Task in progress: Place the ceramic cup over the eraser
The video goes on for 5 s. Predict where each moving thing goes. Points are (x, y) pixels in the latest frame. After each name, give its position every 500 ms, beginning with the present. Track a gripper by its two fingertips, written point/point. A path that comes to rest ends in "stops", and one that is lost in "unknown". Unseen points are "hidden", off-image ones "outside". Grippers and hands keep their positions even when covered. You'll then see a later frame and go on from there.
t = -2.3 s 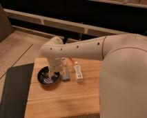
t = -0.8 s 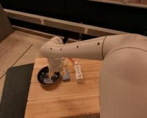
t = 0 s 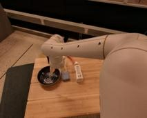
robot's right gripper: (52, 73)/(66, 72) (56, 60)/(69, 57) (57, 59)/(70, 56) (60, 54)/(72, 50) (59, 53)/(69, 48) (58, 52)/(68, 47) (53, 53)/(62, 48) (55, 55)/(64, 49) (56, 57)/(65, 51) (57, 58)/(65, 52) (57, 58)/(66, 53)

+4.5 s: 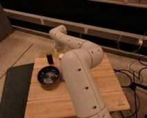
white ceramic cup: (62, 60) (62, 60) (62, 60) (63, 60) (63, 57) (62, 53) (55, 43) (50, 42) (48, 45) (46, 45) (45, 45)
robot's right gripper: (57, 58)/(65, 52) (57, 58)/(66, 53) (58, 60)/(66, 55) (59, 60)/(65, 56) (63, 57)/(64, 57) (61, 49)/(62, 48) (54, 39)/(55, 39) (48, 41)/(49, 40) (48, 42)/(48, 41) (45, 41)/(46, 41) (45, 42)/(45, 41)

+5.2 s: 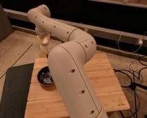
white ceramic cup: (45, 46) (47, 48) (48, 50) (48, 51) (48, 52) (49, 53) (50, 55) (50, 55) (49, 54) (49, 55) (50, 57)
robot's right gripper: (45, 43)/(46, 42) (47, 46)/(48, 45) (49, 48)/(49, 47) (48, 48)/(49, 48) (48, 50)/(49, 50) (49, 52)/(50, 52) (50, 53)/(50, 53) (50, 53)/(50, 53) (49, 52)/(50, 52) (48, 54)/(48, 53) (50, 55)/(50, 54)

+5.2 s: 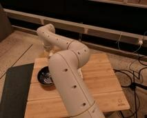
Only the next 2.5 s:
robot's right gripper: (51, 57)/(51, 56) (52, 58)/(52, 58) (52, 58)/(52, 57) (50, 58)/(50, 57) (50, 57)/(50, 57) (47, 60)/(52, 55)

